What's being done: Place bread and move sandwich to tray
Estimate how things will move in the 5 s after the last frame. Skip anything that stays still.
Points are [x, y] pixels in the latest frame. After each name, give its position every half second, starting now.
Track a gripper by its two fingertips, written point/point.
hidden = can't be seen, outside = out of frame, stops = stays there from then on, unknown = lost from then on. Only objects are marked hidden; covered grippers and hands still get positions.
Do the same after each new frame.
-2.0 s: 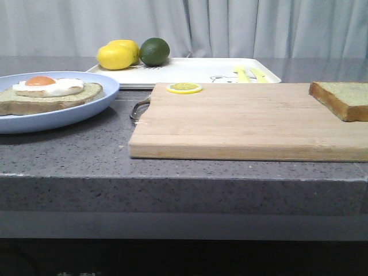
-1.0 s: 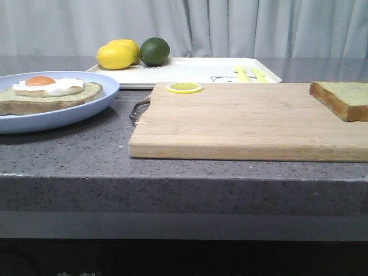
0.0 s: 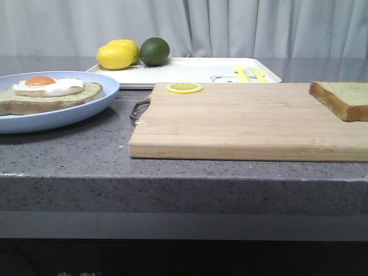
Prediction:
plain bread slice: [357, 101] [357, 101] [357, 101] [357, 101] [357, 101] [357, 101] [357, 101] [355, 95] [343, 73] [264, 3] [98, 6]

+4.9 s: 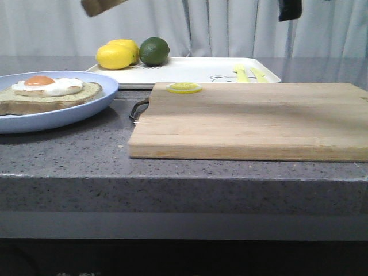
plain bread slice: [109, 1] [45, 28] [23, 52] [35, 64] [42, 70] [46, 75] stops
robot's right gripper: outside outside/[103, 7] [67, 30]/[70, 37] [74, 41]/[81, 57] [86, 30]/[103, 56] outside/[157, 4] outside outside outside stops

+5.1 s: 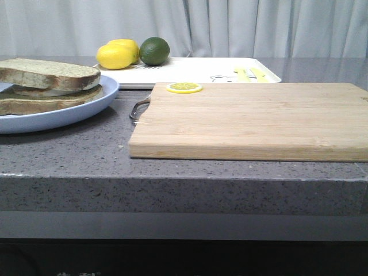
plain bread slice: [46, 75] [49, 73] [78, 58] [114, 40] [140, 36] [147, 49] stops
blue plate: [41, 102] [45, 102] [75, 85] [112, 63] [138, 57] [143, 68] stops
bread slice with fried egg: [47, 97] [50, 96] [80, 79] [118, 58] [144, 51] [148, 63] stops
robot's left gripper: outside outside [16, 19]/[18, 18] [74, 28]/[76, 26] [87, 62]/[88, 60] [84, 58]/[96, 44] outside outside outside outside outside

